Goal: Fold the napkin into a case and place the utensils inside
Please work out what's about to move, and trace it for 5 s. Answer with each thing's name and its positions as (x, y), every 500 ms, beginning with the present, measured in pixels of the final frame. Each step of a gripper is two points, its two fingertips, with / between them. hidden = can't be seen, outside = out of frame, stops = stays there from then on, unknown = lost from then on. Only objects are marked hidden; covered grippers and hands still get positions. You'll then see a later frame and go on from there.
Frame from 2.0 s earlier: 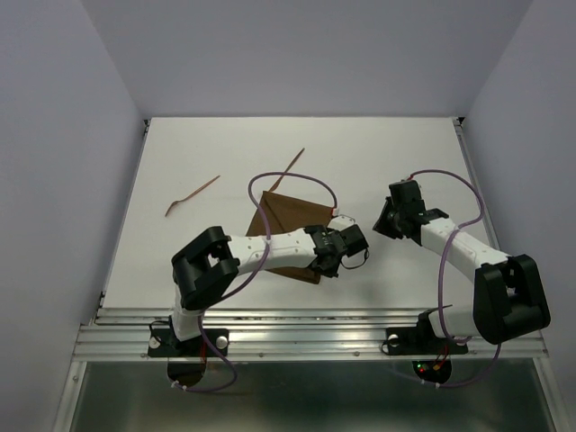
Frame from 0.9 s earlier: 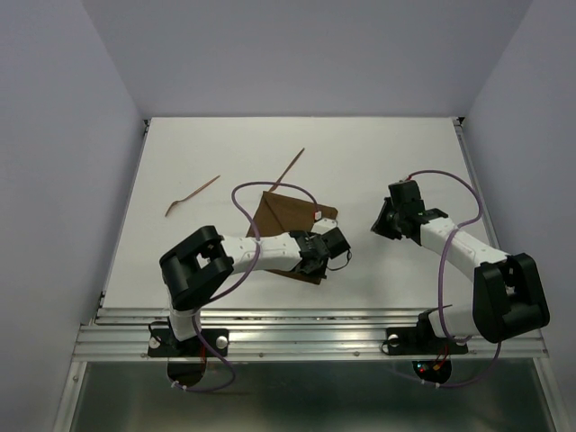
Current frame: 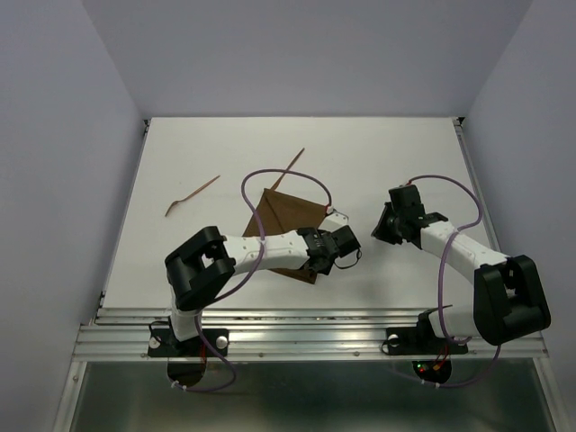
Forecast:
brown cloth napkin: (289, 236) (289, 236) (289, 236) (287, 233) (283, 227) (283, 226) (283, 227) (296, 226) (329, 222) (362, 219) (395, 225)
robot's left gripper: (308, 259)/(320, 264) (311, 261)/(321, 266) (312, 265)/(321, 270) (314, 263)/(317, 264) (306, 253)/(306, 253) (307, 249)/(307, 249) (308, 249)/(308, 249) (307, 248)/(307, 248) (324, 227)/(324, 227) (349, 226)/(349, 226) (383, 232)/(383, 232)
robot's right gripper: (373, 234)/(376, 235) (373, 234)/(376, 235) (373, 234)/(376, 235) (372, 234)/(376, 235) (348, 230)/(362, 238) (320, 219)/(331, 228) (313, 215)/(320, 222) (319, 216)/(319, 216) (344, 190)/(344, 190) (383, 187)/(383, 187) (425, 188)/(425, 188)

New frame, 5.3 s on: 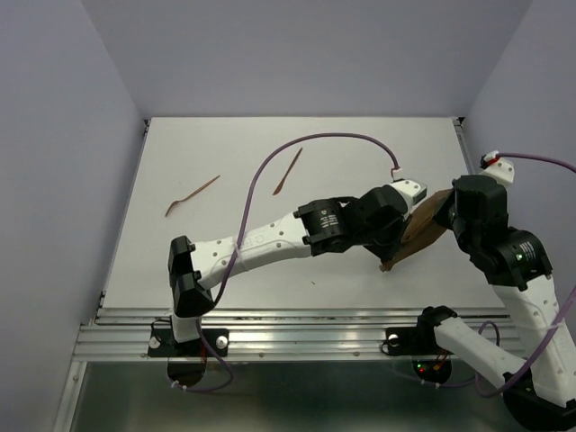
brown cloth napkin: (414, 229) (432, 245) (396, 244) (368, 235) (363, 233) (353, 239) (338, 247) (336, 253) (333, 257) stops
robot's left gripper: (399, 249)/(399, 249) (420, 266)/(420, 266) (361, 236)/(361, 236) (340, 232)/(340, 232) (341, 230)/(341, 230) (322, 253)/(322, 253) (309, 263)/(309, 263) (306, 277)/(306, 277) (301, 277)/(307, 277) (289, 259)/(298, 258) (274, 244)/(288, 239)
robot's right gripper: (442, 200)/(442, 200) (456, 210)/(456, 210) (388, 194)/(388, 194) (352, 191)/(352, 191) (350, 186)/(350, 186) (318, 208)/(318, 208) (305, 217)/(305, 217) (294, 206)/(303, 204) (300, 195)/(318, 192) (344, 194)/(363, 195) (363, 216)/(381, 218)

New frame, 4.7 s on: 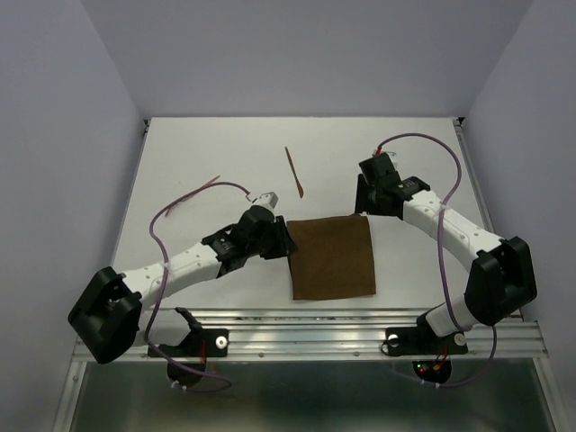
brown cloth napkin: (331, 257) (331, 257) (331, 257) (327, 255) (321, 251) stops
robot's left gripper: (288, 248)/(296, 246) (277, 242)/(292, 237) (286, 237)/(292, 235) (287, 227)/(287, 227) (281, 224)/(293, 221) (281, 217)/(292, 215) (269, 214)/(286, 209) (271, 218)/(285, 213) (283, 214)/(283, 214) stops
robot's right gripper: (360, 208)/(379, 209) (362, 217)/(380, 218) (360, 216)/(378, 218) (362, 219)/(379, 221) (359, 221)/(373, 224) (360, 223)/(373, 225) (360, 223)/(373, 225) (359, 223)/(373, 226) (359, 223)/(373, 226) (360, 225)/(373, 227) (354, 224)/(366, 227)

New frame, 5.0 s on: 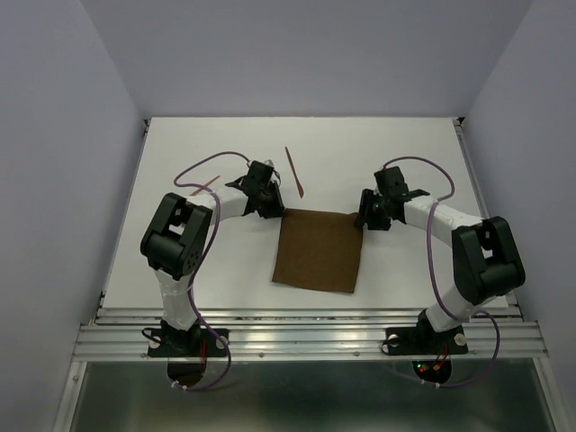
robot's right gripper: (354, 224)/(366, 227) (355, 219)/(365, 222) (359, 216)/(365, 219) (357, 215)/(357, 215) (353, 212)/(353, 212) (357, 212)/(360, 214) (356, 211)/(368, 217) (356, 217)/(359, 218) (361, 209)/(361, 209) (355, 215)/(366, 220) (361, 211)/(375, 217)

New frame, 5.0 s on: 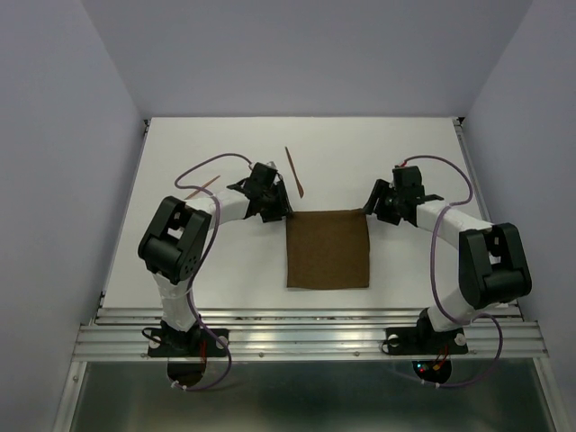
robot's left gripper: (281, 218)/(293, 214) (292, 213)/(292, 213) (292, 212)/(292, 212) (292, 212)/(292, 212) (285, 211)/(290, 210) (314, 197)/(314, 197) (339, 211)/(339, 211) (339, 210)/(339, 210) stops
robot's right gripper: (361, 211)/(375, 217) (361, 213)/(376, 219) (358, 213)/(371, 218) (362, 210)/(363, 211) (362, 211)/(362, 211) (363, 212)/(363, 212) (363, 213)/(363, 213) (363, 211)/(363, 211) (353, 207)/(353, 207) stops

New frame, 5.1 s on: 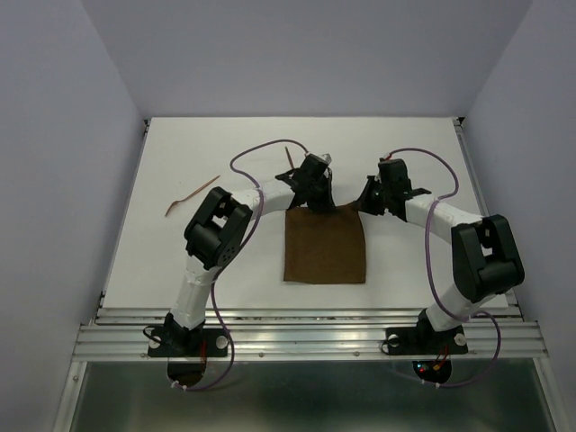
brown cloth napkin: (325, 245) (325, 244) (325, 244) (323, 243) (322, 243) (323, 242) (325, 241) (326, 241) (327, 239) (325, 235) (320, 230)
robot's left gripper: (335, 209)/(335, 209) (338, 210)/(338, 210) (339, 209)/(339, 209) (335, 207)/(335, 207) (320, 199)/(320, 199) (309, 213)/(309, 213) (310, 213)/(310, 213) (310, 213)/(310, 213) (307, 214)/(307, 214) (304, 218)/(306, 217) (294, 236)/(298, 234)
robot's right gripper: (352, 207)/(352, 207) (351, 206)/(351, 206) (343, 206)/(343, 206) (333, 206)/(333, 206) (333, 211)/(333, 211) (332, 206)/(332, 206) (325, 206)/(325, 206) (328, 205)/(328, 205) (330, 202)/(330, 202) stops

